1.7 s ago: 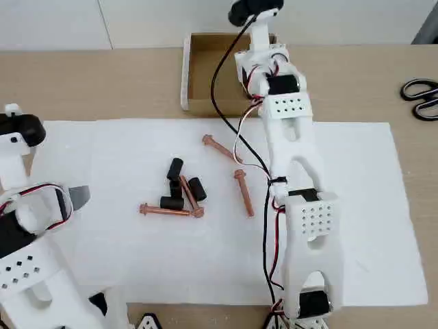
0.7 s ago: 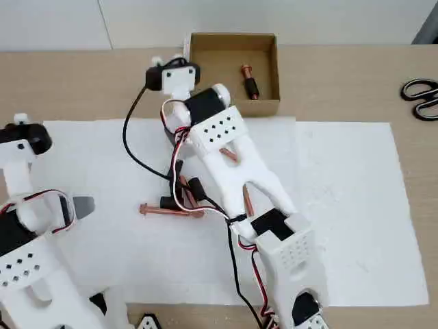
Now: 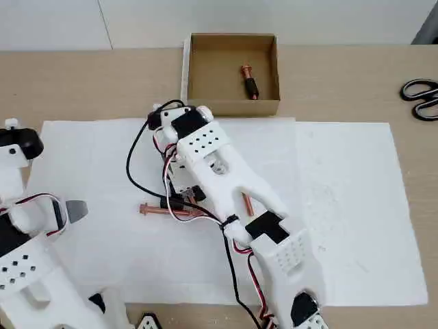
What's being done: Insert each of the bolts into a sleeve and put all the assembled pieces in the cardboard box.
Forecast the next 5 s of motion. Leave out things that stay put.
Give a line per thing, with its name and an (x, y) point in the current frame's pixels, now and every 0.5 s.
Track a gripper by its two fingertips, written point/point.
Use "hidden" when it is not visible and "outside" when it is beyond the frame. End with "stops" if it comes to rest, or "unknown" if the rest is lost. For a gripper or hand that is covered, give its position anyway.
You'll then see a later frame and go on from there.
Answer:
black sleeve: (197, 189) (197, 189) (198, 189) (200, 189) (207, 178) (215, 167) hidden hidden hidden hidden hidden
left gripper: (47, 211)/(87, 206) (47, 211)/(87, 206) (47, 211)/(87, 206) (47, 211)/(87, 206) (45, 209)/(85, 204) (43, 207)/(83, 201) (90, 183)/(131, 183) (175, 167)/(214, 176) (222, 184)/(254, 195) (231, 185)/(263, 190) (233, 184)/(265, 187)
right gripper: (185, 191)/(209, 181) (186, 193)/(209, 183) (188, 193)/(209, 184) (193, 191)/(207, 184) (201, 180)/(214, 174) (209, 168)/(222, 162) (262, 147)/(277, 142) (352, 139)/(369, 139) (366, 156)/(382, 158) (366, 158)/(383, 160) (361, 161)/(377, 164)

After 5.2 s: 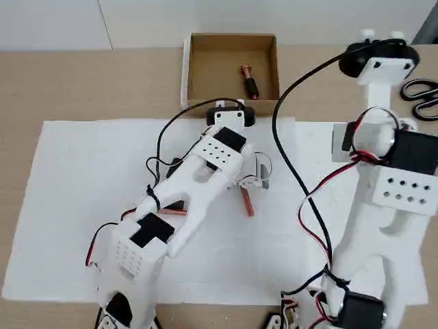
black sleeve: hidden hidden hidden hidden hidden hidden (352, 146) (331, 150) (306, 156) (280, 166) (255, 175)
copper bolt: (244, 193) (244, 193) (243, 193) (242, 193) (235, 178) (225, 160) (216, 141) (215, 132) (216, 125) (199, 85) (179, 52)
left gripper: (233, 184)/(266, 186) (233, 184)/(266, 186) (234, 183)/(255, 185) (235, 183)/(245, 183) (228, 168)/(237, 167) (220, 148)/(229, 149) (212, 129)/(221, 130) (210, 119)/(220, 120) (211, 112)/(220, 112) (188, 68)/(204, 68) (162, 32)/(184, 30)
right gripper: (361, 162)/(377, 164) (360, 162)/(376, 164) (360, 162)/(376, 164) (360, 162)/(376, 164) (354, 159)/(373, 160) (347, 155)/(369, 154) (340, 152)/(366, 149) (320, 154)/(343, 151) (296, 158)/(315, 154) (271, 168)/(289, 163) (246, 177)/(264, 172)

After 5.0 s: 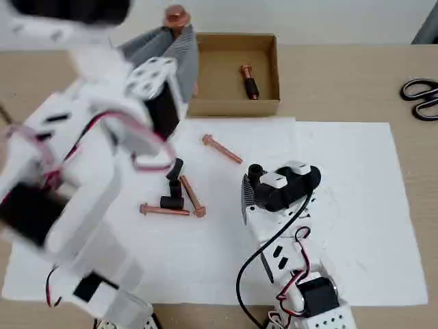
black sleeve: (256, 175) (248, 178) (245, 180) (245, 180) (245, 180) (245, 181) hidden hidden hidden hidden hidden
copper bolt: (183, 48) (158, 100) (205, 120) (228, 133) (237, 141) (240, 144) (242, 148) (243, 155) (244, 163) (244, 167) (242, 170)
left gripper: (167, 28)/(188, 27) (142, 83)/(164, 83) (194, 102)/(209, 103) (219, 115)/(232, 117) (229, 124)/(242, 125) (232, 127)/(245, 128) (234, 133)/(247, 134) (235, 141)/(249, 143) (237, 150)/(250, 153) (237, 155)/(250, 158) (235, 158)/(247, 161)
right gripper: (246, 177)/(264, 171) (239, 180)/(256, 175) (236, 182)/(253, 175) (236, 182)/(253, 175) (236, 182)/(253, 175) (236, 183)/(253, 177) stops

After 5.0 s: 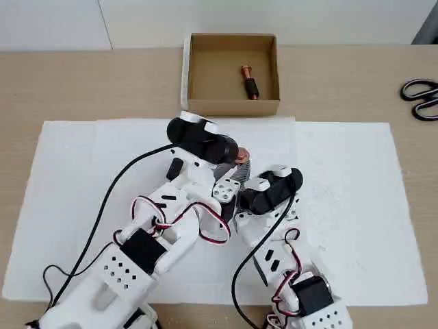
black sleeve: hidden hidden hidden hidden (243, 186) (288, 160) (270, 93) (251, 26) (236, 55) hidden hidden
copper bolt: (242, 170) (240, 175) (240, 179) (240, 183) (243, 184) (289, 156) (270, 90) (251, 24) (236, 53) hidden hidden
left gripper: (235, 158)/(247, 161) (232, 164)/(245, 168) (229, 169)/(245, 175) (222, 166)/(245, 174) (172, 145)/(201, 147) (56, 161)/(78, 157) (53, 181)/(73, 176) (49, 202)/(67, 195) stops
right gripper: (234, 186)/(251, 180) (232, 187)/(249, 181) (231, 188)/(248, 181) (231, 188)/(248, 181) (235, 186)/(252, 180) (278, 158)/(298, 154) (261, 93)/(278, 90) (244, 29)/(258, 27) (230, 57)/(243, 54) (228, 58)/(248, 54) (213, 73)/(237, 65)

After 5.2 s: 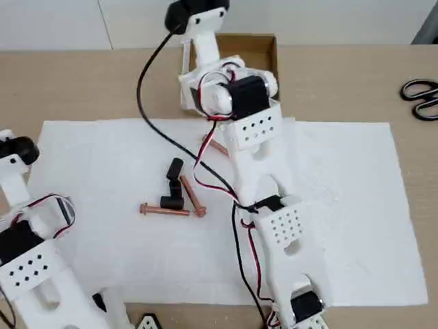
black sleeve: (175, 188) (175, 188) (175, 188) (175, 188) (175, 188) (175, 188) (175, 188) (188, 161) (249, 144) hidden hidden
right gripper: (203, 82)/(229, 73) (204, 106)/(229, 98) (173, 154)/(197, 143) (165, 181)/(188, 170) (162, 192)/(185, 181) (164, 195)/(184, 184) (168, 192)/(181, 185) (181, 164)/(194, 158) (242, 145)/(257, 142) (269, 128)/(284, 127) (277, 139)/(294, 136)

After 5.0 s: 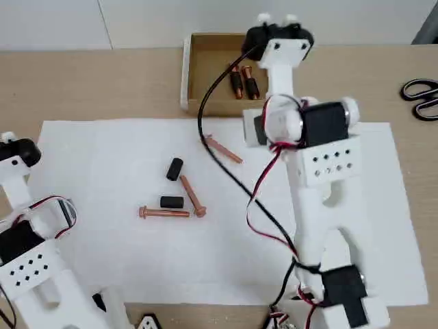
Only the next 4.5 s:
left gripper: (51, 205)/(69, 199) (60, 204)/(79, 197) (65, 203)/(84, 197) (65, 203)/(84, 197) (65, 203)/(84, 197) (72, 196)/(93, 191) (80, 190)/(101, 186) (87, 183)/(109, 180) (98, 183)/(121, 182) (109, 183)/(132, 183)
right gripper: (277, 139)/(294, 136) (270, 158)/(285, 155) (264, 173)/(279, 170) (259, 183)/(275, 179) (253, 193)/(272, 188) (264, 191)/(284, 187) (275, 188)/(297, 185) (286, 185)/(309, 183) (272, 193)/(294, 189) (257, 200)/(279, 195)

